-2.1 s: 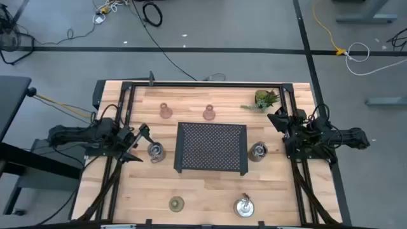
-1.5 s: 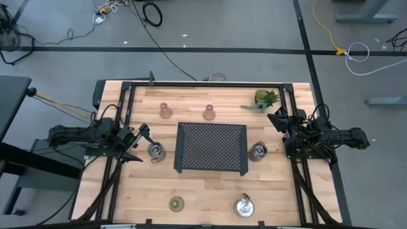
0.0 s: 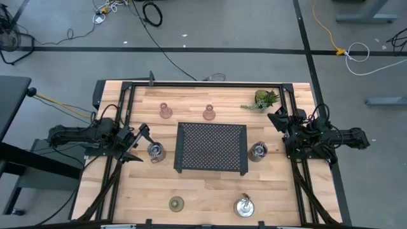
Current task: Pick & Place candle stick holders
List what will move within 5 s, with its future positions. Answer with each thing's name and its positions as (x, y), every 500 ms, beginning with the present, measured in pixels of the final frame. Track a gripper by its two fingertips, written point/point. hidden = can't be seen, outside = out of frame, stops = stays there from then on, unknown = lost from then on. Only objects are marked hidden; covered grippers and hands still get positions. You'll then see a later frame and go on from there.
robot's left gripper: (156, 144)/(143, 161) (156, 144)/(144, 160) (159, 131)/(152, 149) (159, 126)/(155, 144) stops
robot's right gripper: (268, 115)/(268, 114) (275, 112)/(274, 112) (270, 103)/(270, 103) (247, 100)/(247, 99) (240, 104)/(240, 104) (238, 105)/(239, 105) (228, 96)/(235, 90) (212, 102)/(219, 94) (210, 107)/(217, 99) (207, 110)/(213, 102) (206, 111)/(213, 103)

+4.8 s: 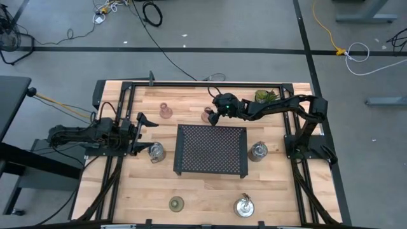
robot's right gripper: (206, 111)/(212, 104) (208, 110)/(213, 104) (211, 106)/(211, 106) (211, 105)/(211, 105) (213, 104)/(213, 104) (210, 108)/(214, 104) (209, 112)/(216, 102) (209, 112)/(216, 103) (209, 112)/(216, 104) (206, 114)/(213, 105) (209, 112)/(213, 108)

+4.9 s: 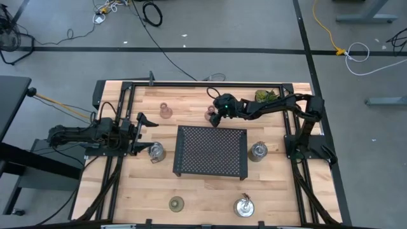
pink glass candlestick holder: (211, 113) (187, 115) (169, 117) stops
pink glass candlestick holder: (165, 111) (159, 110) (155, 109) stops
robot's left gripper: (159, 126)/(155, 144) (159, 126)/(155, 144) (159, 126)/(155, 144) (159, 129)/(153, 146) (159, 117)/(161, 130) (157, 114)/(165, 126) (158, 112)/(167, 123) (160, 110)/(170, 120) (164, 109)/(174, 119) (166, 110)/(172, 116) (171, 111)/(174, 115)
robot's right gripper: (208, 113)/(213, 107) (209, 109)/(209, 108) (208, 108)/(208, 107) (206, 106)/(207, 106) (212, 96)/(213, 96) (214, 98)/(215, 97) (214, 101)/(214, 100) stops

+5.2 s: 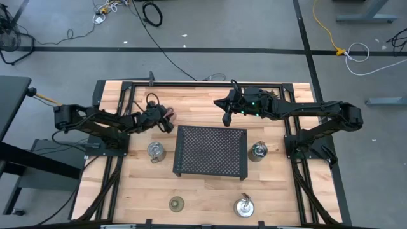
pink glass candlestick holder: (170, 115) (169, 105) (189, 121) (209, 137) (222, 138) (226, 138) (227, 139) stops
robot's left gripper: (170, 110)/(173, 113) (171, 102)/(174, 106) (190, 125)/(191, 130) (212, 131)/(213, 137) (226, 133)/(226, 138) (229, 133)/(229, 138) (230, 134)/(231, 140) (231, 134)/(231, 140) (231, 132)/(231, 142) (213, 118)/(214, 129) (162, 106)/(167, 114)
robot's right gripper: (214, 103)/(214, 102) (217, 98)/(217, 97) (228, 90)/(229, 90) (235, 96)/(236, 95) (242, 93)/(243, 92) stops

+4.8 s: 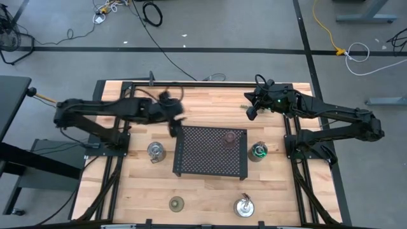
pink glass candlestick holder: (155, 109) (155, 109) (155, 109) (155, 109) (155, 109) (155, 108) (157, 106) (160, 105) (162, 103) stops
robot's left gripper: (181, 108)/(185, 118) (144, 106)/(152, 112) (144, 112)/(151, 115) (146, 111)/(154, 114) (144, 109)/(152, 112) (150, 108)/(157, 111) (153, 104)/(160, 108) (156, 102)/(163, 106) (162, 103)/(163, 104) (160, 103)/(165, 106) (158, 99)/(166, 103)

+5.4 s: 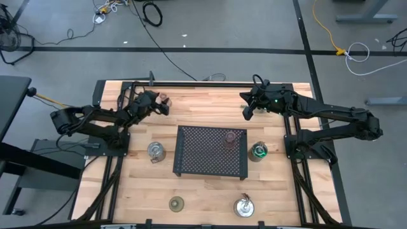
pink glass candlestick holder: (165, 101) (165, 101) (166, 101) (166, 100) (167, 99) (171, 104) (179, 116) (198, 132) (211, 138) (213, 140) (214, 141)
robot's left gripper: (160, 94)/(169, 98) (160, 96)/(169, 101) (165, 95)/(173, 100) (167, 95)/(172, 98) (170, 97)/(174, 99) (172, 94)/(175, 96) (185, 110)/(187, 115) (207, 127)/(208, 132) (218, 134)/(219, 140) (218, 133)/(219, 140) (220, 134)/(222, 142)

